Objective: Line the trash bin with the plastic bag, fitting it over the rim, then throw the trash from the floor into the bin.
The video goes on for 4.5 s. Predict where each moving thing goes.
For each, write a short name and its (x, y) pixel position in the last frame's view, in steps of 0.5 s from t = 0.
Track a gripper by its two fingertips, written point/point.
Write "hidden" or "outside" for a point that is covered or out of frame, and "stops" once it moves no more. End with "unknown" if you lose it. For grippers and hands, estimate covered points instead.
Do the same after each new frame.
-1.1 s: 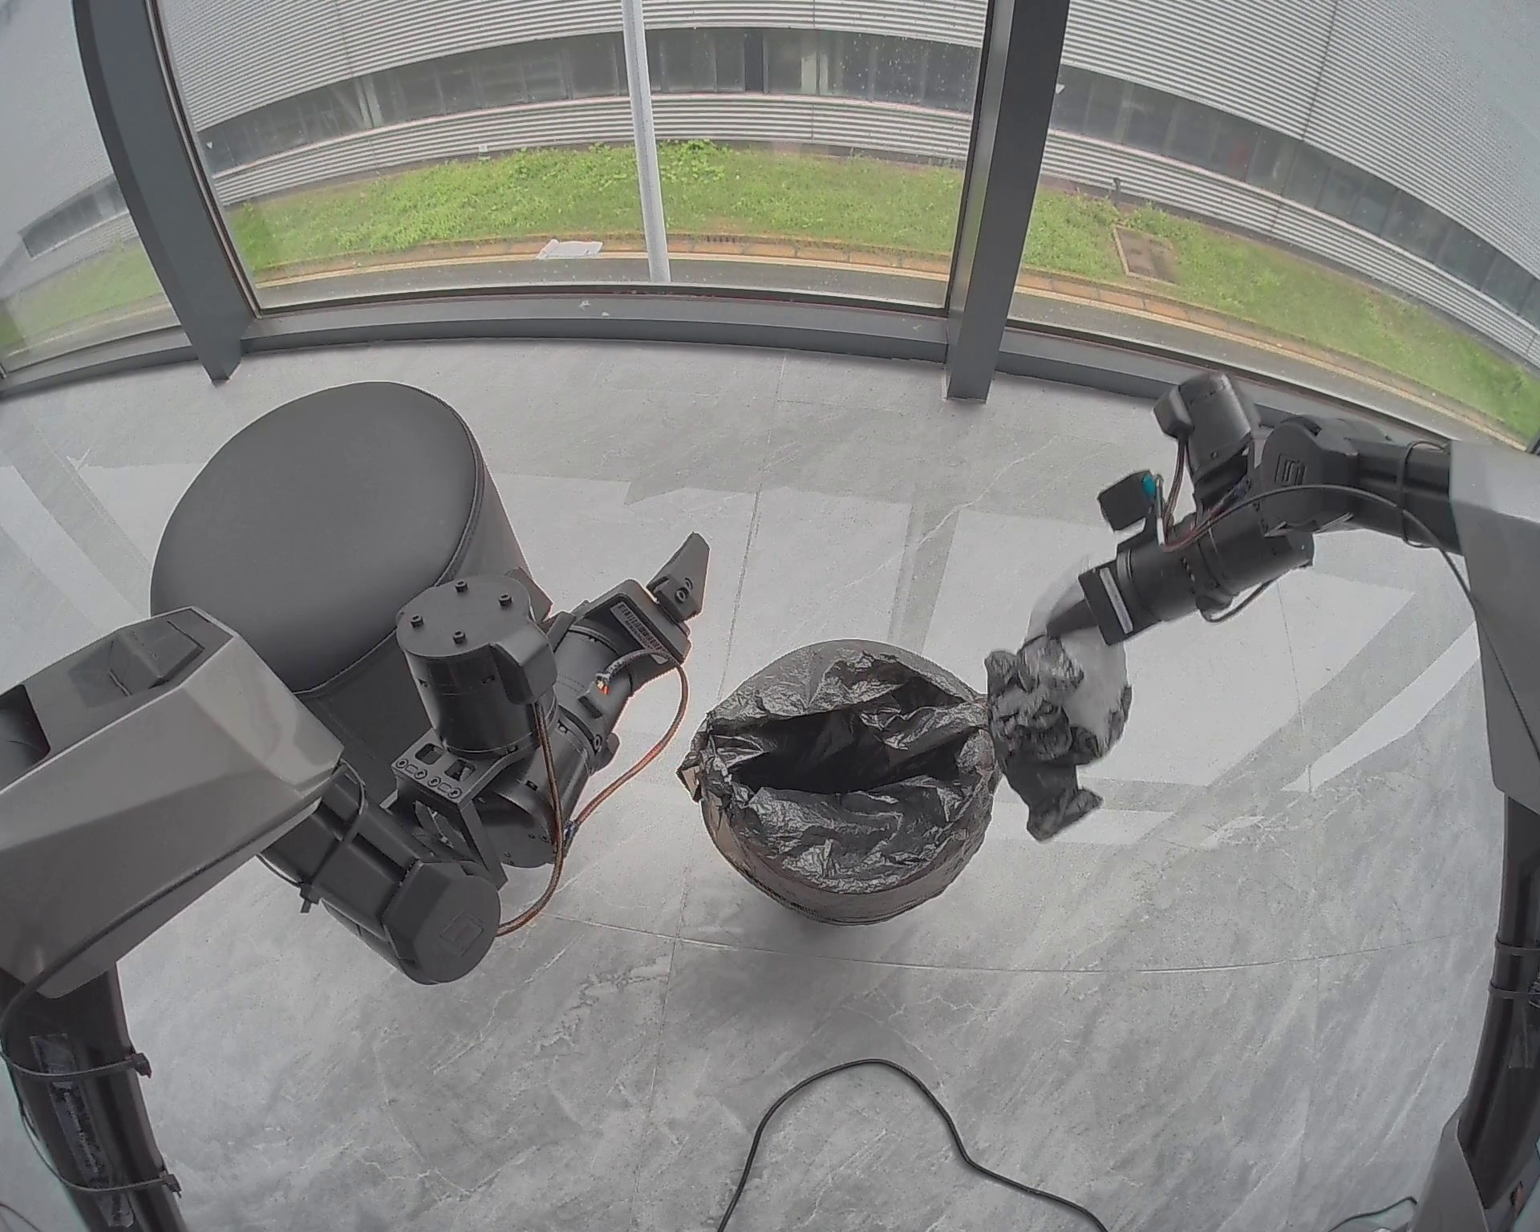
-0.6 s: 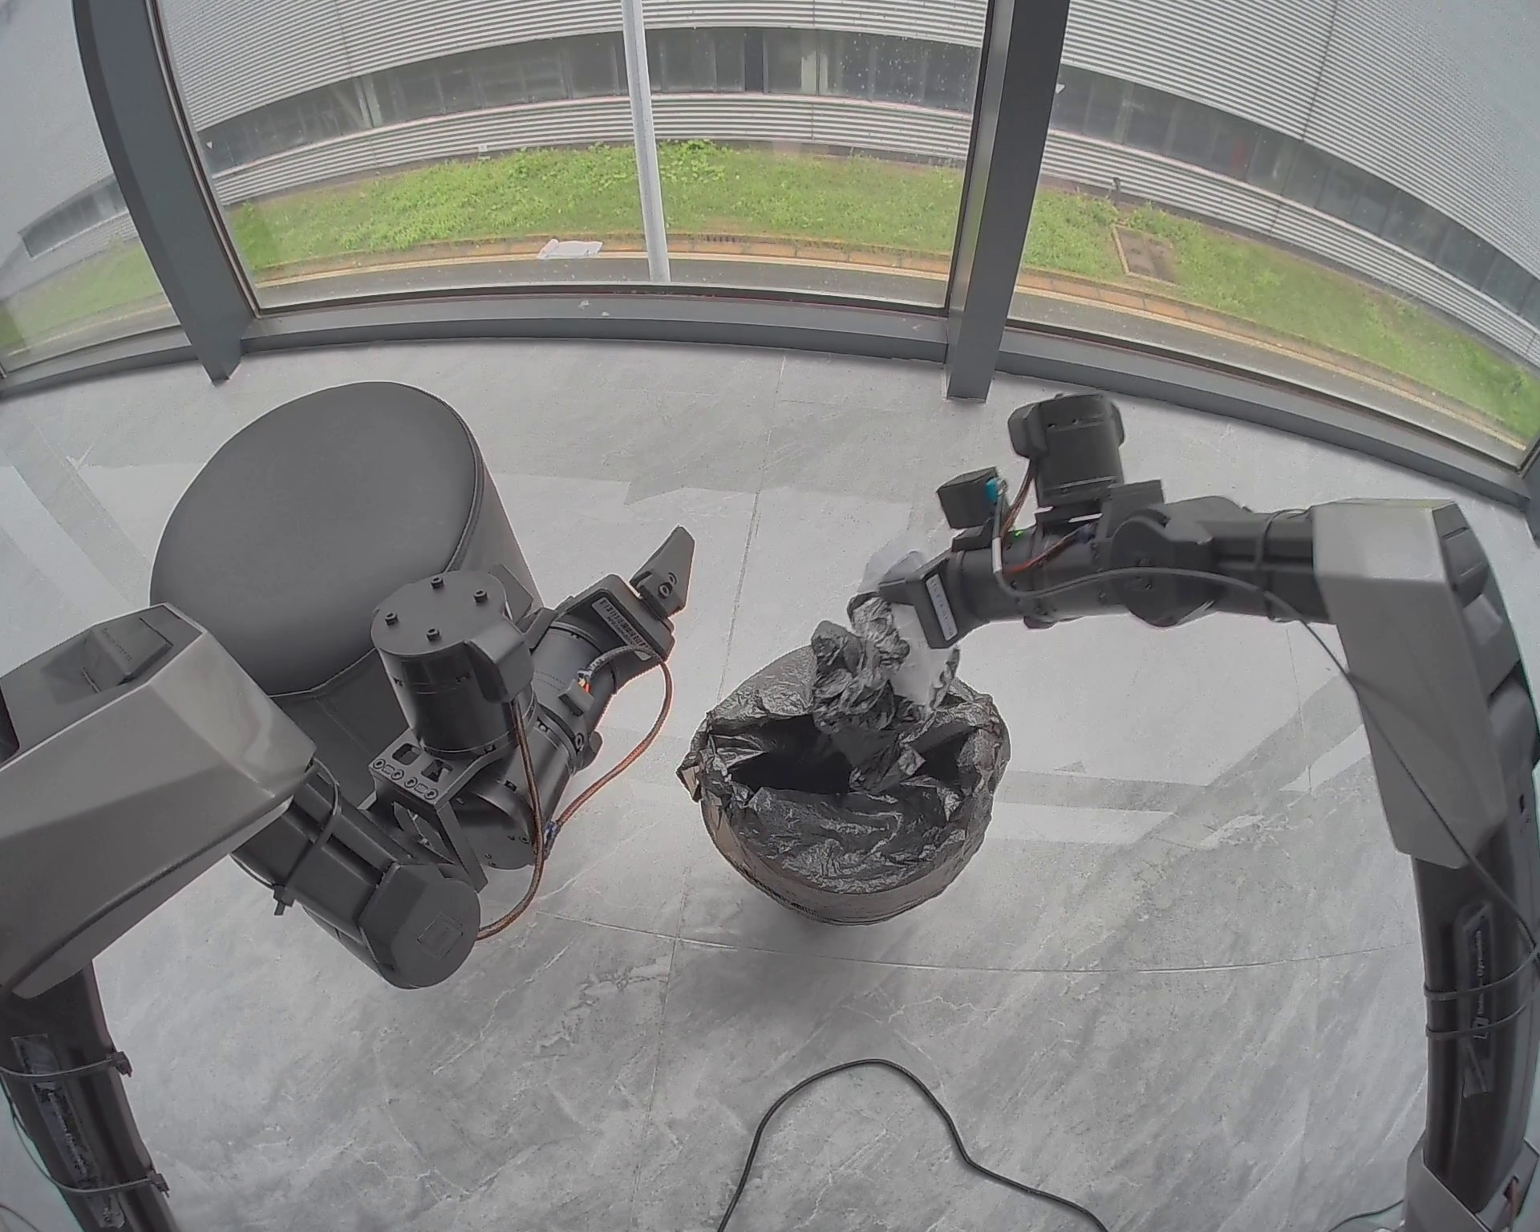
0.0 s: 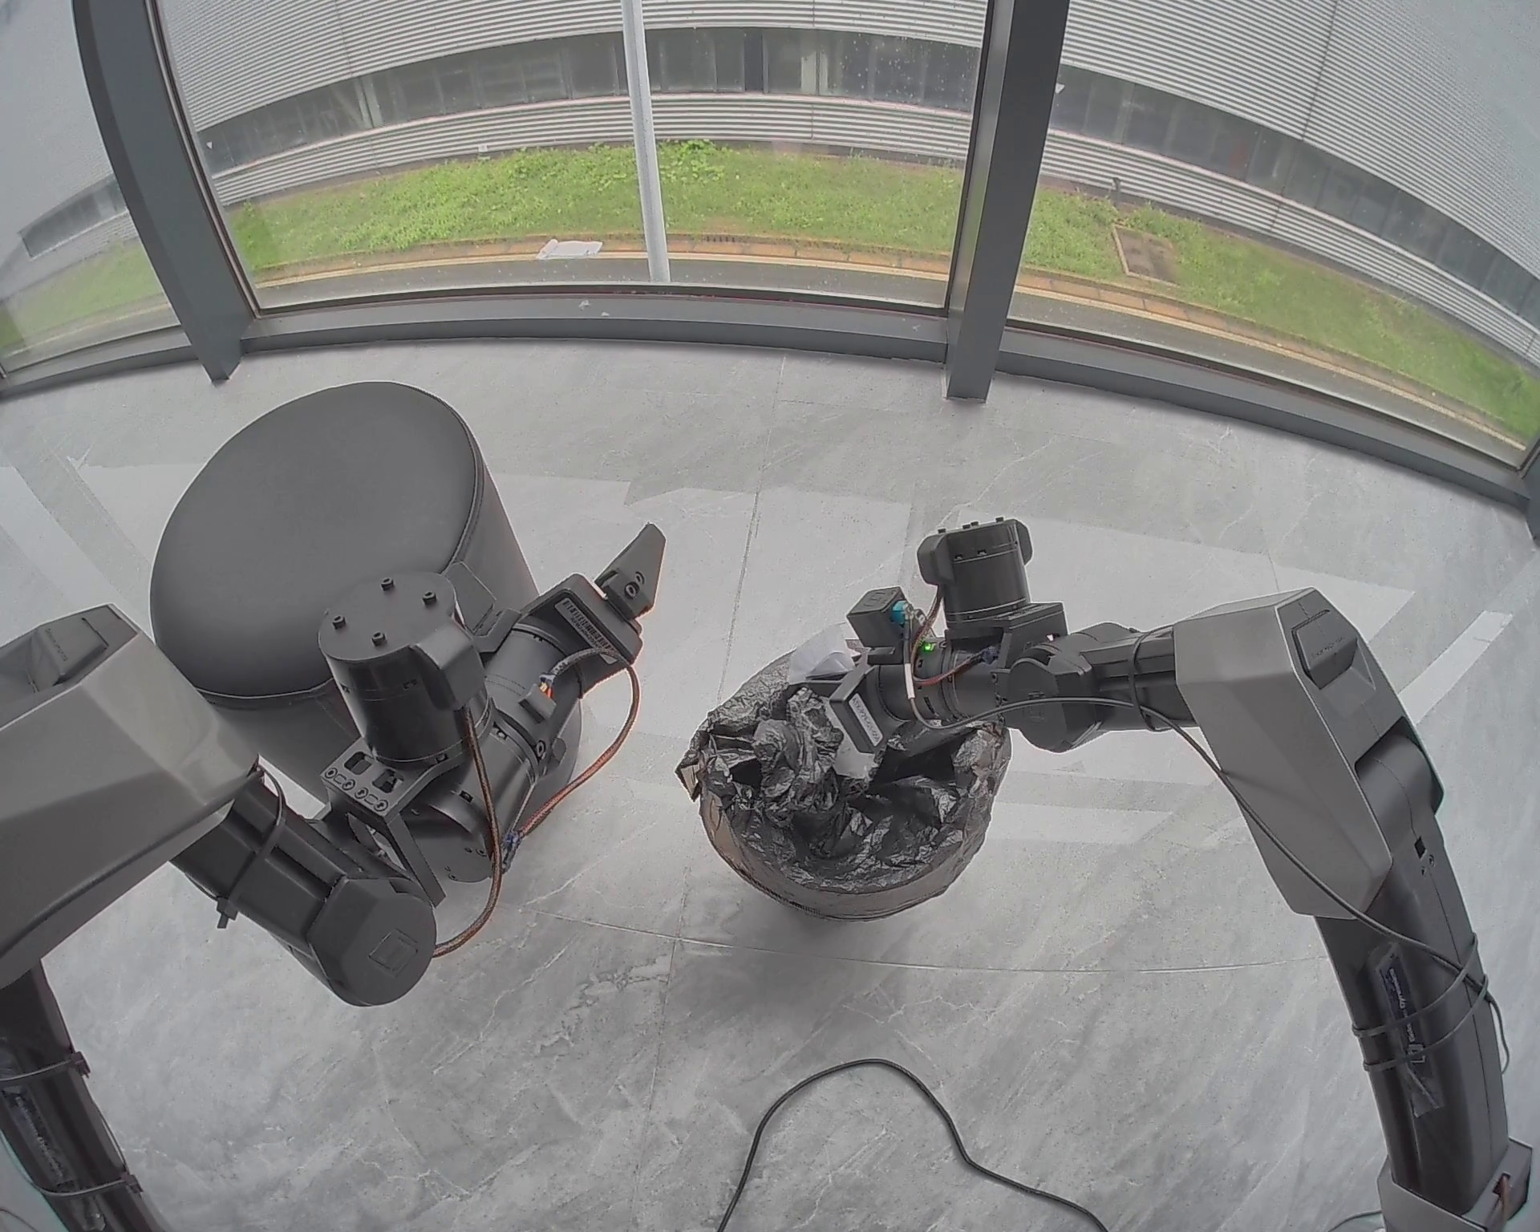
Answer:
white plastic wrapper: (842, 693) (836, 707) (833, 721) (838, 745) (843, 756) stops
crumpled black plastic: (801, 772) (815, 786) (812, 797) (821, 816) stops
robot's left gripper: (550, 600)/(654, 532) (546, 604)/(648, 536) (556, 622)/(659, 557) (546, 626)/(649, 562) (537, 632)/(640, 567) (538, 630)/(641, 565) (470, 513)/(583, 462) (290, 440)/(400, 404) (116, 536)/(200, 525) (54, 772)/(133, 820)
robot's right gripper: (814, 672)/(819, 666) (803, 708)/(870, 636) (829, 690)/(843, 675) (824, 731)/(827, 728) (819, 737)/(822, 734) (891, 631)/(894, 629) (1066, 576)/(1069, 574) (1502, 571)/(1504, 568) outside outside

